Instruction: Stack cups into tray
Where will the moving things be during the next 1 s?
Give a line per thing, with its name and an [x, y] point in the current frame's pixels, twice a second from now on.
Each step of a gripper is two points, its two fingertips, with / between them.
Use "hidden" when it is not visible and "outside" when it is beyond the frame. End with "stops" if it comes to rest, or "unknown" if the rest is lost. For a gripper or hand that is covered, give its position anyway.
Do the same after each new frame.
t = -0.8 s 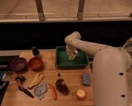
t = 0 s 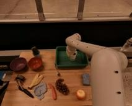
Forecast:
robot's right gripper: [65, 58]/[73, 54] [64, 57]/[72, 53] [64, 52]/[73, 47]

